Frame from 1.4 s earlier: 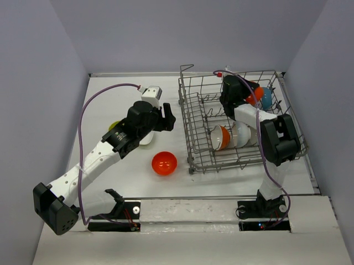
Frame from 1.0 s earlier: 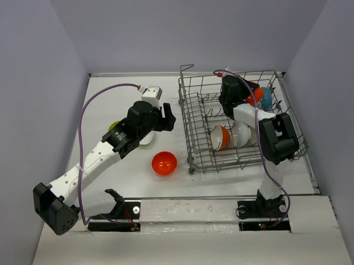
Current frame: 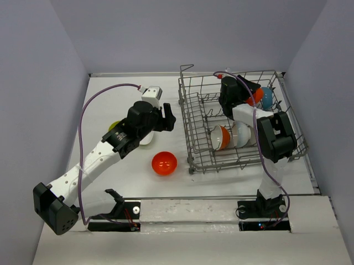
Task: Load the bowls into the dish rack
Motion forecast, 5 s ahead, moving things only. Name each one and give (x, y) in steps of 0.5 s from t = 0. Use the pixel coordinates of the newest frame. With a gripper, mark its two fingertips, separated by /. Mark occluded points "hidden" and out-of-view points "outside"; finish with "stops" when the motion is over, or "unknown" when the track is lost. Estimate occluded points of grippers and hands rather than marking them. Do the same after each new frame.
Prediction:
orange bowl: (254, 95) (253, 95) (253, 96) (251, 97) (249, 98) (247, 99) stops
robot's right gripper: (256, 89)/(259, 85) (253, 89)/(256, 85) (249, 90)/(253, 86) (247, 91)/(252, 86) (243, 95)/(248, 90) (242, 95)/(248, 89) (239, 92)/(247, 86) (238, 92)/(247, 86) (240, 90)/(250, 84) (241, 85)/(241, 85) (234, 92)/(234, 92)

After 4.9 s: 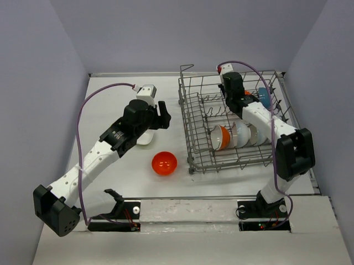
orange bowl: (247, 99) (246, 99) (246, 99) (247, 99) (247, 99) (248, 100) (251, 100) (253, 102) (255, 103) stops
blue bowl: (265, 99) (265, 99) (265, 99) (265, 99) (265, 99) (266, 99) (268, 100) (271, 102) (274, 104) hidden hidden
robot's left gripper: (156, 115)/(170, 116) (155, 116)/(170, 117) (155, 116)/(169, 117) (155, 116)/(170, 117) (155, 115)/(169, 116) (155, 115)/(169, 116) (155, 115)/(169, 117) (155, 116)/(169, 117) (155, 115)/(169, 116) (153, 115)/(168, 115) (148, 113)/(162, 113)
robot's right gripper: (234, 91)/(234, 91) (235, 97)/(235, 97) (240, 100)/(240, 100) (241, 101)/(241, 101) (242, 101)/(242, 101) (244, 100)/(244, 100) (246, 100)/(246, 100) (248, 99)/(248, 99) (251, 98)/(251, 98) (254, 90)/(254, 90) (257, 74)/(270, 77)

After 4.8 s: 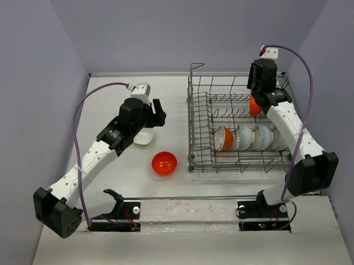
red-orange bowl: (164, 163) (164, 163) (164, 163) (164, 163) (164, 163) (164, 163) (164, 163) (163, 162) (160, 155) (157, 150) (155, 152)
robot's left gripper: (151, 114)/(165, 114) (140, 119)/(156, 115) (138, 133)/(153, 126) (145, 156)/(157, 150) (148, 165)/(157, 160) (149, 165)/(156, 162) (150, 165)/(155, 163) (153, 163)/(154, 162) (152, 157)/(152, 157) (146, 155)/(146, 155) (144, 157)/(144, 157)
robot's right gripper: (256, 79)/(265, 80) (247, 81)/(260, 84) (231, 92)/(244, 94) (231, 92)/(243, 94) (230, 93)/(242, 94) (228, 93)/(240, 95) (213, 98)/(224, 96) (196, 112)/(206, 106) (188, 121)/(198, 114) (184, 124)/(194, 117) (178, 130)/(188, 122)

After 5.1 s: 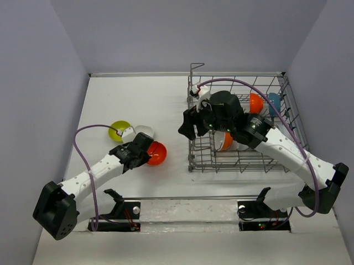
robot's left gripper: (144, 158)/(144, 158) (144, 159)/(145, 158) (144, 159)/(146, 158) (141, 161)/(147, 157) (136, 150)/(144, 144) (107, 120)/(116, 111) (86, 113)/(96, 103) (85, 116)/(95, 106) stops
robot's right gripper: (178, 131)/(187, 122) (175, 133)/(185, 125) (170, 140)/(180, 131) (167, 148)/(176, 137) (164, 154)/(172, 143) (153, 167)/(159, 157) (146, 170)/(150, 163) (143, 163)/(148, 156) (145, 165)/(149, 158) stops

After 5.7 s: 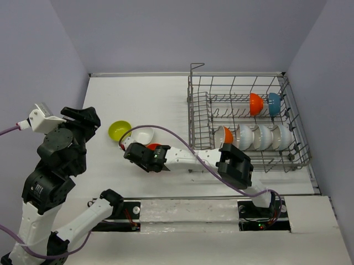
red-orange bowl: (154, 155) (154, 155) (155, 155) (155, 153) (157, 132) (201, 85) (225, 66) (219, 71) (209, 85) (205, 90) (204, 96)
robot's left gripper: (84, 116)/(94, 106) (84, 116)/(94, 106) (84, 116)/(94, 106) (84, 114)/(94, 105) (88, 112)/(97, 103) (94, 110)/(103, 101) (96, 109)/(106, 101) stops
robot's right gripper: (146, 163)/(149, 159) (146, 163)/(149, 158) (147, 163)/(149, 160) (149, 162)/(149, 162) (144, 147)/(144, 147) (200, 78)/(200, 78) (230, 60)/(230, 60) (221, 66)/(221, 66) (215, 78)/(215, 78) (210, 82)/(210, 82) (207, 88)/(207, 88)

